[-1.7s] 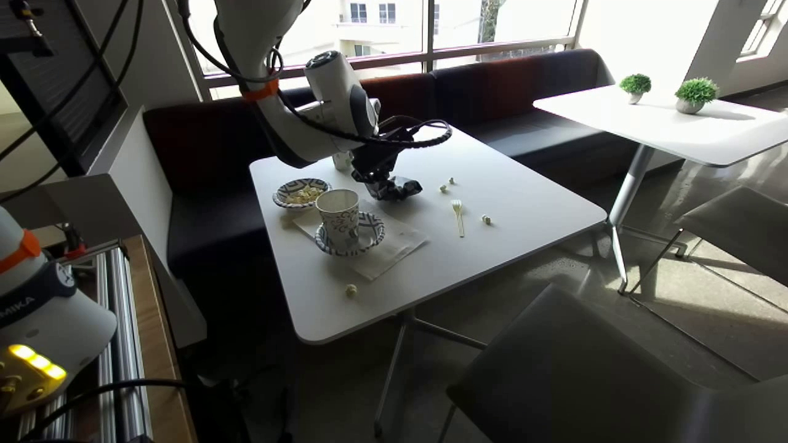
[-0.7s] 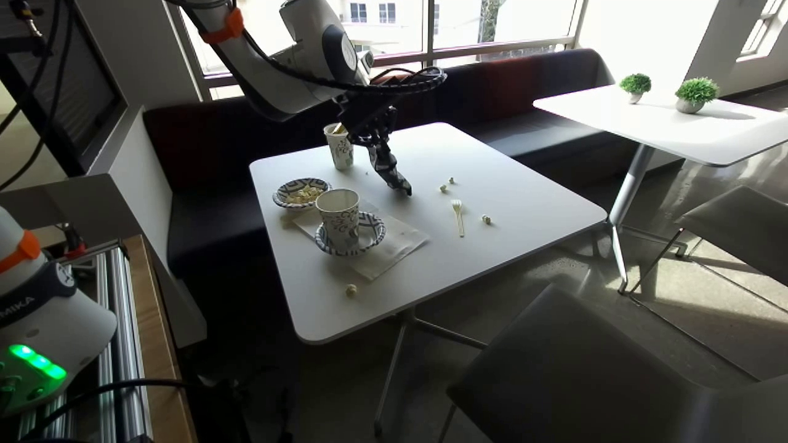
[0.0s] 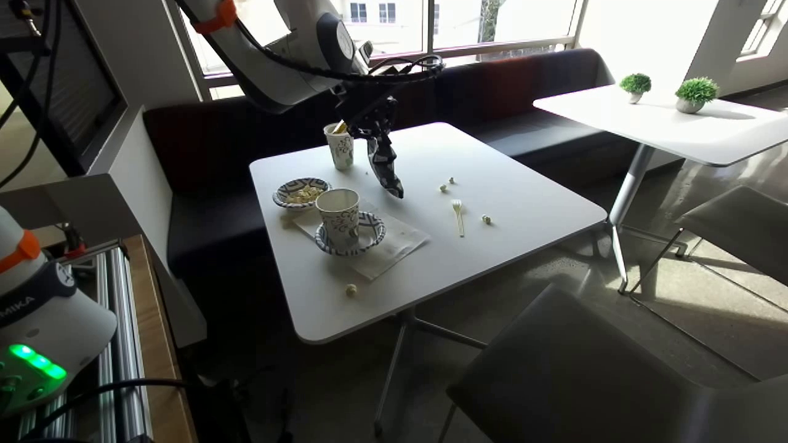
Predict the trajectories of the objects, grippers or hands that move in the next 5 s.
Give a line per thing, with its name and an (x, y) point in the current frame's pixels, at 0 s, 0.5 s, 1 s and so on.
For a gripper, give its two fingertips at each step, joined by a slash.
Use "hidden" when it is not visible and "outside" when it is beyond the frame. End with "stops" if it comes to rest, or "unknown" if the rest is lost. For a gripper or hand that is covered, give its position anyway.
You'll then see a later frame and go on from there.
dark snack bag: (384, 166) (384, 170) (383, 174) (383, 177) (382, 182) (385, 182) (389, 177) (390, 174) (388, 175) stops
gripper: (388, 143)/(388, 144) (388, 150)/(388, 150) (387, 159)/(387, 159) (392, 155)/(380, 163) (400, 151)/(371, 169) (415, 158)/(386, 178) (422, 151)/(397, 173) (419, 149)/(395, 171) (408, 152)/(384, 173) (402, 148)/(377, 171) (385, 165)/(366, 181)

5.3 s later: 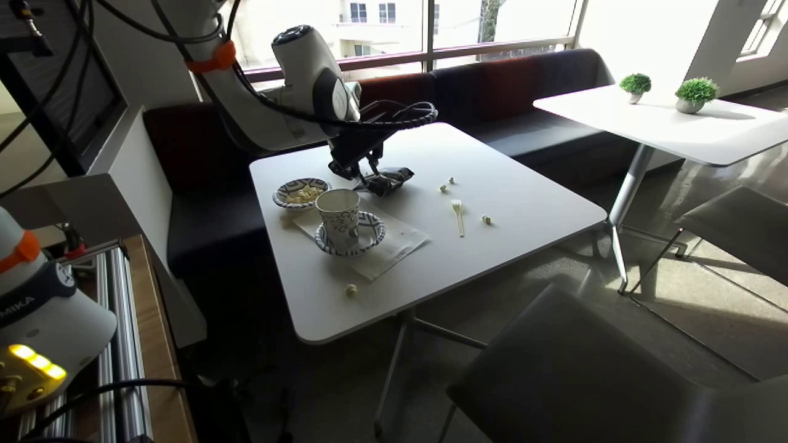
gripper: (376, 173)/(364, 182) (369, 180)/(368, 181) (367, 187)/(367, 187) (373, 186)/(373, 186) (365, 191)/(365, 191) (369, 188)/(369, 188) (374, 191)/(373, 191) (374, 192)/(374, 192) (376, 186)/(376, 187) (378, 187)/(378, 187) (382, 190)/(382, 191)

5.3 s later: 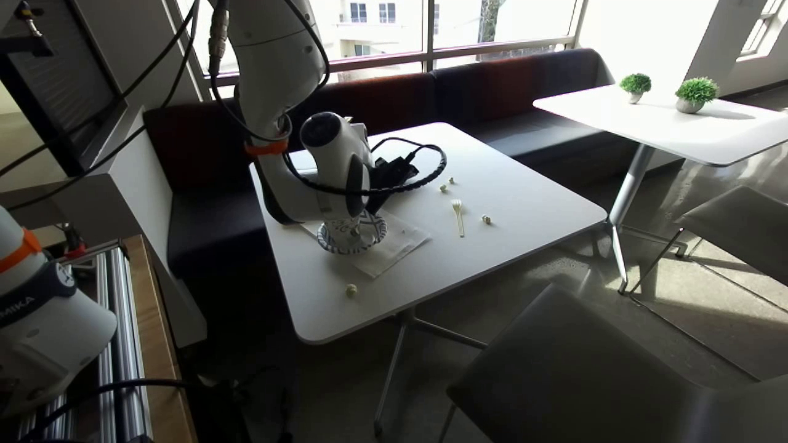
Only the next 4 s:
gripper: (376, 189)/(376, 190) (377, 178)/(366, 193) (378, 171)/(360, 198) (377, 171)/(358, 197) (368, 168)/(346, 192) (366, 152)/(343, 177) (372, 133)/(346, 158) (365, 124)/(336, 145) (364, 116)/(332, 133)

